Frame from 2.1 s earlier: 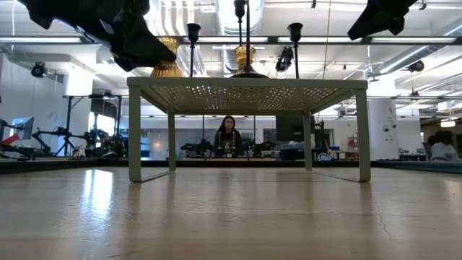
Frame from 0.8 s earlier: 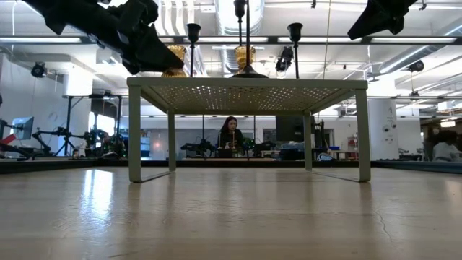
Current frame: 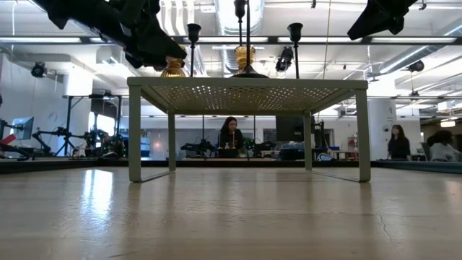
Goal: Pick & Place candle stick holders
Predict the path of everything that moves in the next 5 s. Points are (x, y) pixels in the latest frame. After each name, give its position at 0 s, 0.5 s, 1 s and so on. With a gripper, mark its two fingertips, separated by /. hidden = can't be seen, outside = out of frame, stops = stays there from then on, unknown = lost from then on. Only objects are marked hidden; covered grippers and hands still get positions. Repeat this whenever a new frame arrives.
robot's left gripper: (181, 58)/(184, 50) (157, 58)/(159, 46) (125, 54)/(124, 35) (123, 64)/(121, 43) (122, 71)/(123, 53) (124, 66)/(124, 47) stops
robot's right gripper: (348, 35)/(350, 38) (351, 34)/(352, 37) (387, 14)/(385, 18) (374, 13)/(372, 16) (458, 16)/(455, 19) outside outside outside outside outside outside

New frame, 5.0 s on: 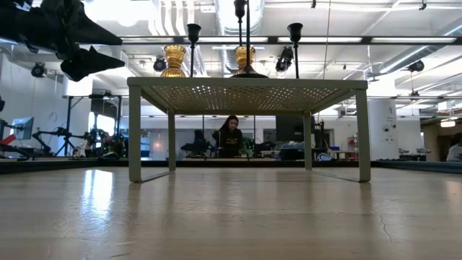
tall black candlestick: hidden (455, 103) (405, 97) (394, 97) (385, 99) (376, 100) (368, 101) stops
robot's right gripper: outside outside outside outside outside outside/(355, 4) outside outside outside outside outside

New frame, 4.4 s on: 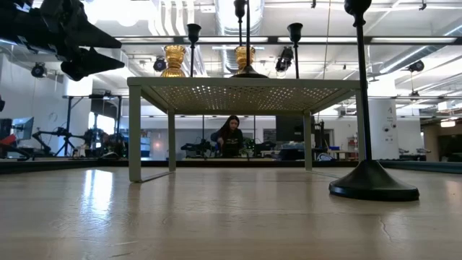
amber glass candle holder: hidden hidden hidden hidden hidden (344, 36) (333, 55) (327, 59) (321, 57) (315, 60) (313, 59)
robot's right gripper: outside outside outside outside outside (350, 18)/(350, 19) (336, 37)/(336, 38) (328, 49)/(328, 49) (324, 43)/(324, 43) (321, 49)/(321, 49) (315, 46)/(315, 49)

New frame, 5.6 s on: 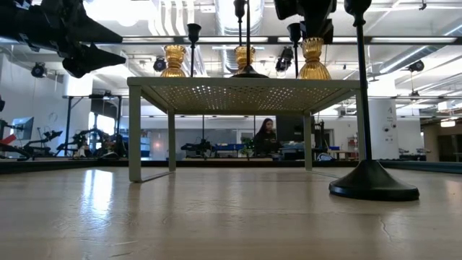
robot's left gripper: (125, 63)/(124, 46) (125, 63)/(124, 47) (125, 61)/(125, 44) (125, 60)/(125, 44) (126, 60)/(125, 43) (125, 60)/(125, 43) (125, 60)/(125, 43) (125, 60)/(125, 43) (125, 61)/(125, 44) (127, 55)/(126, 38) (128, 46)/(127, 27)
robot's right gripper: (311, 43)/(311, 47) outside/(320, 1) outside (309, 26)/(309, 26) (305, 48)/(305, 48) (300, 51)/(300, 51) (299, 53)/(299, 53) (300, 55)/(300, 55) (302, 15)/(302, 15) outside (367, 4)/(367, 4)

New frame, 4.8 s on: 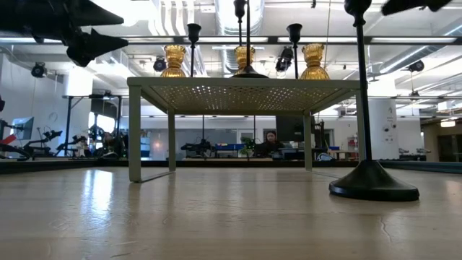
tall black candlestick: (248, 38) (248, 38) (248, 38) (248, 38) (248, 38) (248, 38) (248, 38) (248, 38) (244, 38) (229, 38) (217, 38)
robot's left gripper: (128, 46)/(127, 28) (128, 45)/(126, 23) (130, 28)/(122, 1) outside outside outside outside outside outside outside outside
robot's right gripper: (386, 15)/(386, 15) outside (366, 3)/(366, 3) (367, 11)/(367, 11) (368, 12)/(368, 12) stops

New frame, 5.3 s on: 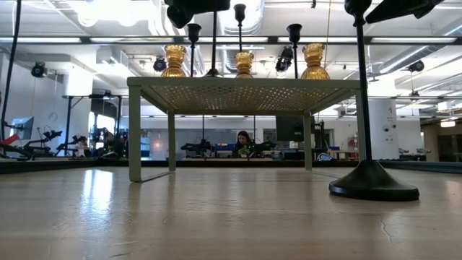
tall black candlestick: (368, 101) (368, 101) (368, 101) (368, 101) (368, 101) (368, 101) (368, 101) (368, 101) (353, 78) (334, 48) (322, 30)
robot's left gripper: (224, 1)/outside (223, 0)/outside (209, 5)/outside outside outside (138, 1)/outside stops
robot's right gripper: (368, 21)/(368, 21) (368, 22)/(368, 22) (368, 22)/(368, 22) (388, 35)/(387, 35) (410, 72)/(409, 72) (404, 87)/(393, 91) (392, 57)/(379, 67) (374, 46)/(365, 56) (360, 42)/(352, 52) (331, 6)/(331, 7) outside

